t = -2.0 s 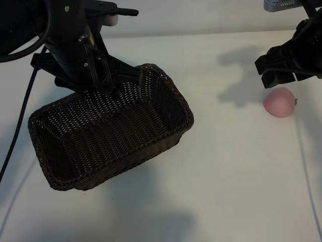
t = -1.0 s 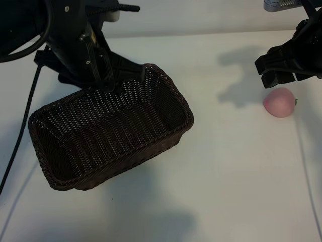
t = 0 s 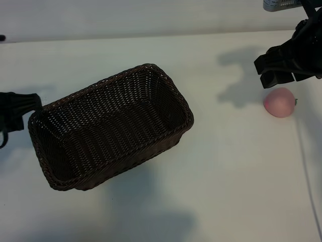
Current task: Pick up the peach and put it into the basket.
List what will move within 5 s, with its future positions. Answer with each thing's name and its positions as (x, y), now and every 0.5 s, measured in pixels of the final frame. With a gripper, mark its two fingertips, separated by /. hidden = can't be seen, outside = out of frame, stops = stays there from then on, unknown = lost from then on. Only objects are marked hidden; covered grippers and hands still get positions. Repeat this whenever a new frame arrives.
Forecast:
dark brown wicker basket: (111, 127) (111, 127) (111, 127) (111, 127) (117, 124) (122, 121) (126, 115) (145, 94) (165, 87) (175, 89) (177, 90)
robot's left gripper: outside/(17, 124) (24, 137)/(50, 129) (41, 161)/(65, 152) (49, 160)/(71, 151) (55, 161)/(70, 154) (64, 154)/(69, 152) (60, 139)/(64, 137) (78, 111)/(82, 109) (104, 87)/(107, 86) (120, 94)/(124, 93) (115, 94)/(132, 89)

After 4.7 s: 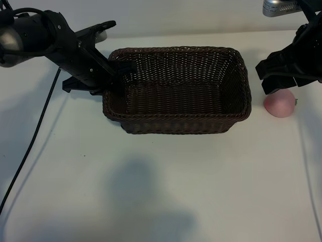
pink peach: (280, 102) (280, 102) (280, 102) (280, 102) (280, 102) (280, 102) (280, 102) (280, 103) (280, 104) (284, 81) (272, 61)
robot's left gripper: (120, 94)/(126, 93) (106, 86)/(127, 81) (59, 67)/(86, 64) (47, 82)/(76, 81) (48, 82)/(77, 80) stops
robot's right gripper: (267, 89)/(295, 82) (267, 89)/(295, 82) (267, 89)/(295, 82) (263, 79)/(291, 73) (271, 73)/(300, 68) (276, 71)/(305, 65) (279, 73)/(306, 70) (270, 94)/(294, 91) (275, 105)/(278, 105) (284, 85)/(286, 85) (291, 53)/(293, 53)

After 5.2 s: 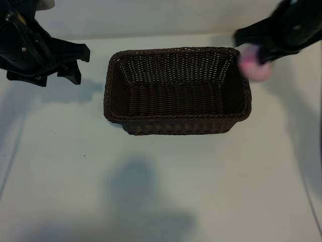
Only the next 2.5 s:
pink peach: (256, 64) (198, 80) (193, 86) (193, 91) (194, 98) (194, 106)
robot's right gripper: (256, 61)/(258, 60) (200, 65)/(202, 64) (194, 84)/(196, 83) (190, 86)/(202, 82) (201, 68)/(221, 60) (266, 53)/(287, 48)

